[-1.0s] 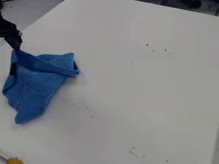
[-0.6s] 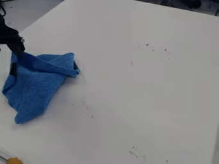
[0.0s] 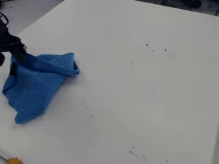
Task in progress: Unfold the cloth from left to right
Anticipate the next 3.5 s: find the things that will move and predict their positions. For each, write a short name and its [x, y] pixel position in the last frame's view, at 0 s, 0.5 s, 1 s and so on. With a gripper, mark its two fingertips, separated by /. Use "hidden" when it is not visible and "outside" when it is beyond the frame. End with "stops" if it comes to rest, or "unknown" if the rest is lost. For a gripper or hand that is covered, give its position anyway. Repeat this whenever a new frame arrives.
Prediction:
blue cloth: [36, 83] [36, 83] [36, 83] [37, 80] [41, 77] [48, 78] [54, 80] [58, 81]
black robot gripper: [22, 63]/[1, 65] [23, 70]/[2, 71] [17, 71]/[7, 71] [17, 60]/[13, 60] [36, 45]/[32, 43] [66, 46]/[60, 45] [90, 54]/[80, 54] [108, 61]/[96, 61]

